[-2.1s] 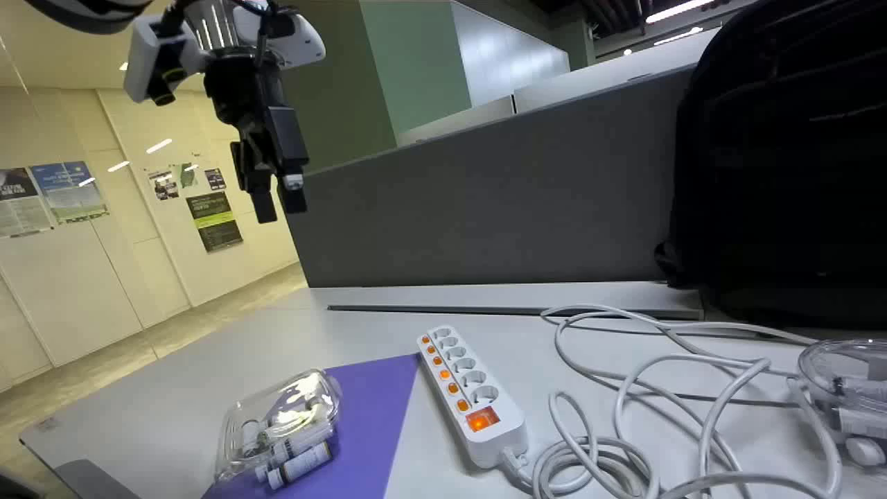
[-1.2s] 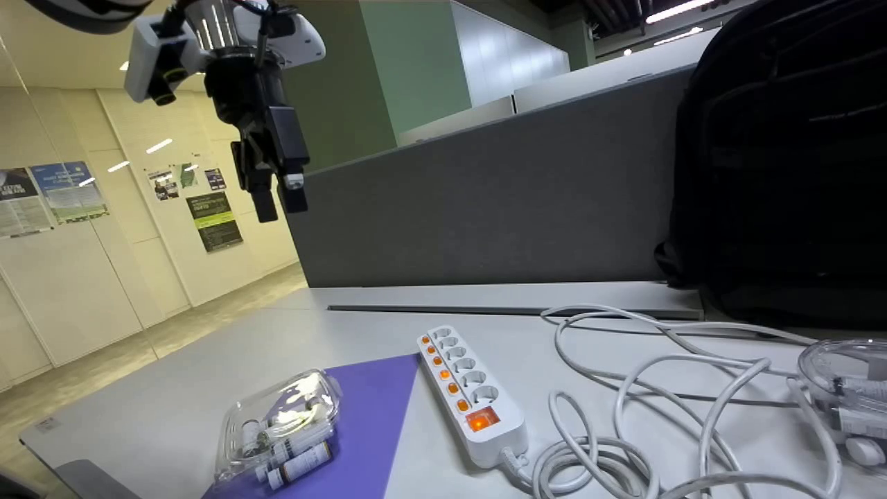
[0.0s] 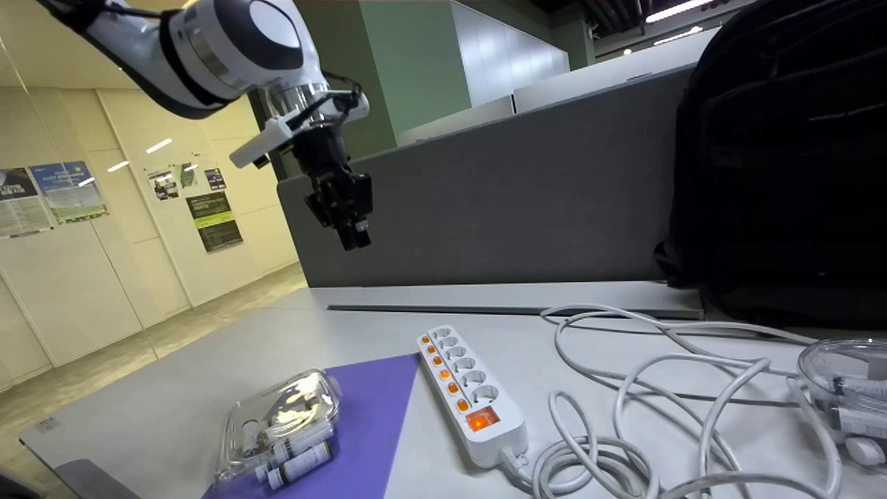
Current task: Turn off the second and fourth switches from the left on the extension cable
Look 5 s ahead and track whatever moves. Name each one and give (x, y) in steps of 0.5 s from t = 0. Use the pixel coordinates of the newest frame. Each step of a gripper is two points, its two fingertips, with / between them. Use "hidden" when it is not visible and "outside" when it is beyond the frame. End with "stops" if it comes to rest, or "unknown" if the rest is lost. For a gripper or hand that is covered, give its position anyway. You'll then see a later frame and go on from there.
gripper: (366, 244)/(352, 247) (370, 274)/(370, 274) (384, 292)/(384, 292) (410, 284)/(409, 284) (435, 286)/(434, 286) (444, 303)/(444, 303) (446, 311)/(446, 311) (450, 338)/(450, 338) (442, 345)/(441, 345) (438, 342)/(437, 343) (422, 330)/(421, 330)

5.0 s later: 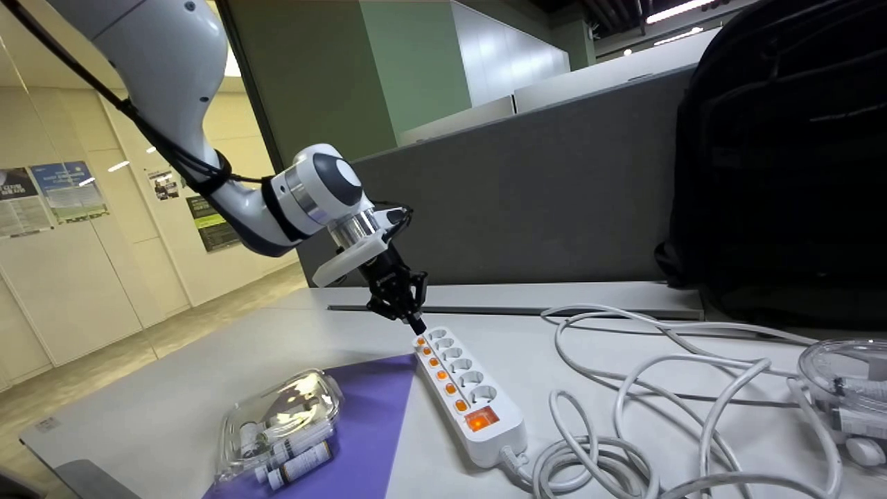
gripper: (422, 330)/(421, 330) (427, 330)/(426, 330) (427, 337)/(426, 337) (429, 345)/(429, 345) (433, 349)/(432, 349) (431, 352)/(431, 352) (427, 349)/(426, 349) (428, 349)/(428, 349) (429, 349)/(429, 349) (437, 351)/(437, 351) (439, 346)/(438, 347)

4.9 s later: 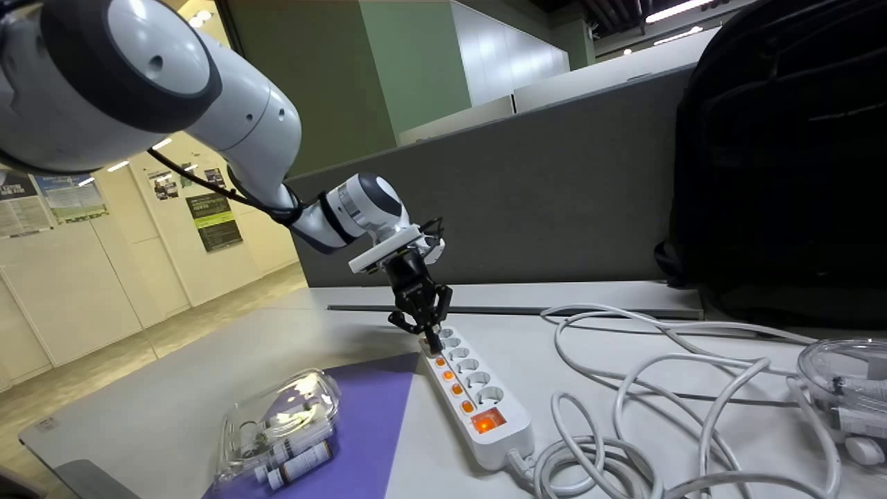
white power strip with orange switches: (477, 398) (468, 374) (460, 366) (460, 366) (460, 366) (460, 366) (460, 366) (460, 366) (460, 366) (460, 366) (472, 367)
gripper: (438, 350)/(437, 350) (434, 331)/(434, 332) (419, 327)/(419, 327) (419, 317)/(418, 317) (425, 313)/(424, 313) (439, 310)/(438, 310) (444, 324)/(443, 324) (442, 336)/(441, 336) (442, 343)/(441, 343) (441, 344)/(441, 344) (453, 344)/(452, 344)

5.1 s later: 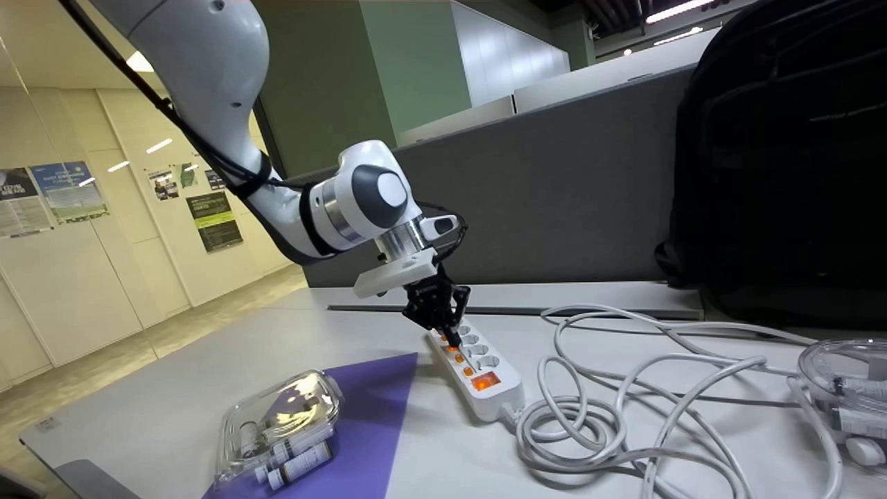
gripper: (456, 343)/(456, 343) (460, 344)/(460, 344) (471, 350)/(470, 350) (471, 348)/(470, 348) (471, 344)/(471, 344) (471, 344)/(471, 344) (471, 345)/(471, 345) (462, 349)/(461, 349) (448, 355)/(447, 355) (423, 349)/(422, 349) (431, 331)/(431, 331)

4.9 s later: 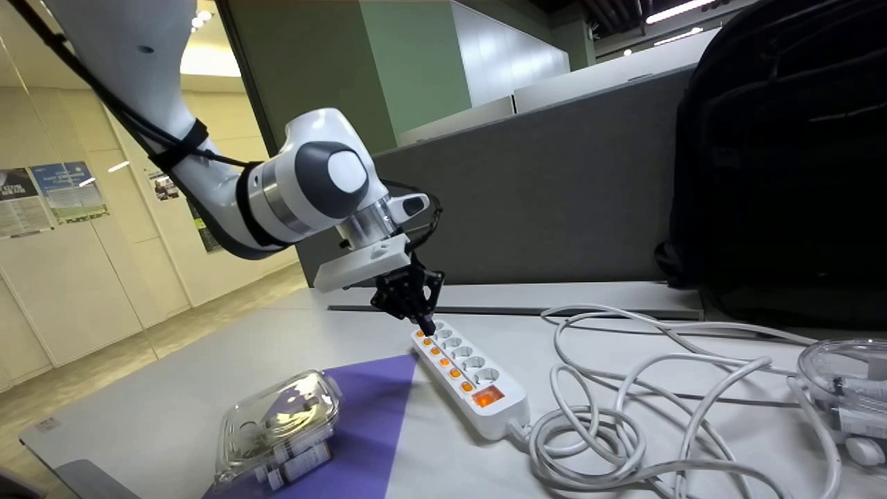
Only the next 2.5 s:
gripper: (431, 331)/(430, 331) (431, 337)/(430, 338) (446, 343)/(446, 343) (451, 354)/(450, 354) stops

